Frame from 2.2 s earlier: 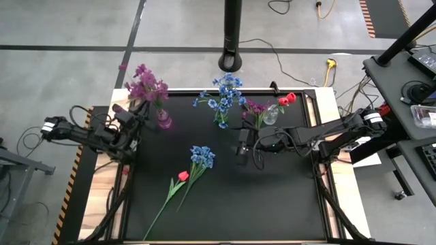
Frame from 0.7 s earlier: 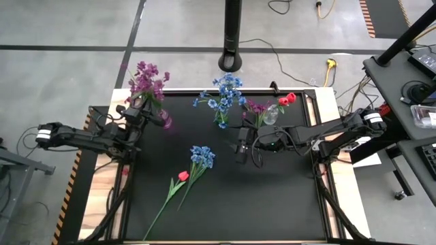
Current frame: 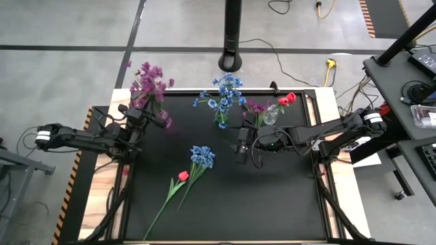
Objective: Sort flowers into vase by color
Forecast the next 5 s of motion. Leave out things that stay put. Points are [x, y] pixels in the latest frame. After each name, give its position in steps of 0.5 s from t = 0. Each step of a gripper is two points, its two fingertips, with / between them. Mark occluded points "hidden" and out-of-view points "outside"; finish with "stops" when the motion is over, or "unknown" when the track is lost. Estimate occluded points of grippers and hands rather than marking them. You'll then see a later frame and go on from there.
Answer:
purple flower bunch: [149, 91] [151, 91] [150, 92] [153, 95] [151, 99] stops
left gripper: [150, 99]/[153, 101] [150, 100]/[153, 102] [150, 101]/[153, 103] [152, 104]/[157, 105] [143, 105]/[164, 108] [140, 110]/[161, 113] [148, 122]/[168, 126] [175, 133]/[186, 142] [184, 153]/[197, 165] [173, 173]/[190, 184] [162, 186]/[180, 197]
right gripper: [229, 127]/[225, 144] [229, 127]/[225, 144] [229, 127]/[225, 144] [229, 127]/[225, 144] [229, 127]/[225, 144] [232, 128]/[228, 145] [241, 127]/[237, 144] [248, 134]/[244, 151] [250, 146]/[250, 163] [251, 156]/[254, 172] [253, 163]/[259, 179]

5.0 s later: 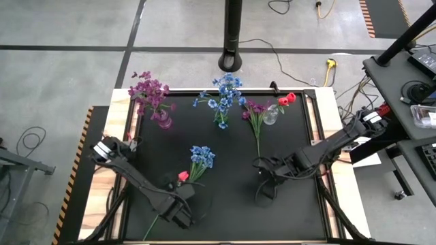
red tulip: [168, 200] [168, 200] [166, 198] [170, 191] [186, 185] [201, 176] [215, 164] [227, 160] [232, 158] [244, 142] [261, 120]
left gripper: [162, 186]/[180, 197] [157, 191]/[175, 201] [161, 195]/[170, 200] [166, 191]/[169, 194] [181, 184]/[182, 186] [198, 174]/[199, 176] [214, 162]/[214, 165] [225, 159]/[225, 162] [226, 156]/[230, 165] [220, 154]/[224, 168] [211, 154]/[214, 171]
right gripper: [253, 163]/[259, 179] [254, 164]/[260, 180] [254, 164]/[260, 180] [255, 165]/[260, 182] [252, 165]/[256, 183] [246, 160]/[248, 180] [238, 153]/[238, 173] [234, 151]/[234, 170] [232, 156]/[232, 165] [242, 147]/[242, 149] [259, 126]/[261, 129]

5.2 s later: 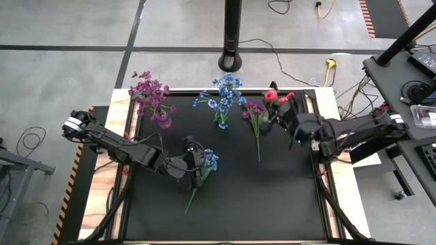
red tulip: [268, 111] [275, 92] [275, 93] [273, 96] [273, 97] [270, 100] [267, 104] [269, 105] stops
right gripper: [266, 118]/[268, 121] [273, 99]/[275, 102] [272, 99]/[274, 102] [272, 99]/[274, 102] [274, 98]/[275, 100] [274, 98]/[275, 101] [274, 99]/[274, 103] [277, 95]/[270, 106] [276, 94]/[267, 109] [263, 113]/[257, 129] [252, 136]/[250, 152]

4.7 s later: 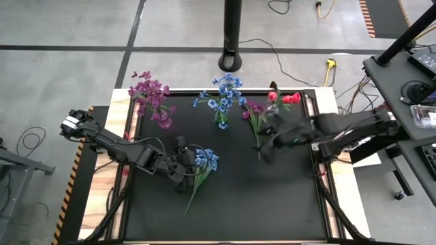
purple flower bunch: [255, 122] [255, 122] [255, 122] [255, 122] [252, 122] [242, 126] [237, 139] [231, 152] [221, 162] [208, 170] [202, 172]
left gripper: [200, 153]/[203, 171] [200, 153]/[203, 171] [188, 154]/[193, 173] [178, 158]/[186, 175] [176, 155]/[184, 173] [178, 155]/[185, 173] [187, 162]/[192, 180] [197, 168]/[200, 187] [204, 165]/[205, 185] [213, 161]/[213, 181] [217, 167]/[217, 179]
right gripper: [257, 131]/[253, 147] [250, 138]/[248, 155] [254, 141]/[250, 156] [258, 143]/[250, 152] [254, 145]/[252, 147] [254, 144]/[253, 147] [254, 156]/[253, 159] [255, 168]/[254, 170] [245, 172]/[244, 174] [228, 173]/[228, 176] [220, 172]/[220, 176]

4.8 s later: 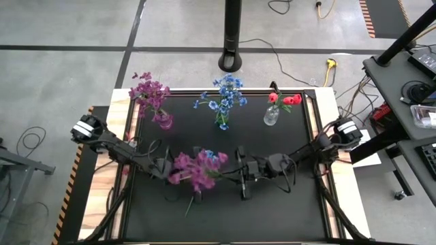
purple flower bunch: [203, 171] [201, 173] [178, 140] [162, 113] [157, 101] [158, 102] [161, 103] [164, 103] [161, 100] [157, 100] [155, 99]
left gripper: [217, 165]/[217, 181] [217, 172]/[217, 175] [185, 145]/[186, 148] [165, 122]/[167, 124] [159, 111]/[162, 113] [160, 111]/[162, 113] [161, 112]/[163, 114] [161, 112]/[164, 114] [160, 111]/[162, 113] stops
right gripper: [220, 173]/[220, 176] [219, 169]/[219, 178] [221, 157]/[220, 170] [223, 151]/[220, 167] stops

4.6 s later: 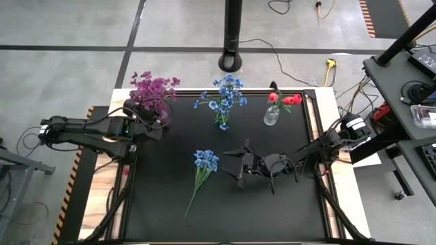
left gripper: [158, 110]/[161, 112] [157, 110]/[160, 112] [157, 110]/[160, 112] [157, 109]/[159, 111] [156, 108]/[159, 110] [155, 106]/[158, 108] [155, 105]/[158, 107] [155, 104]/[158, 106] [158, 105]/[161, 107] [160, 105]/[163, 108] [155, 107]/[170, 113]

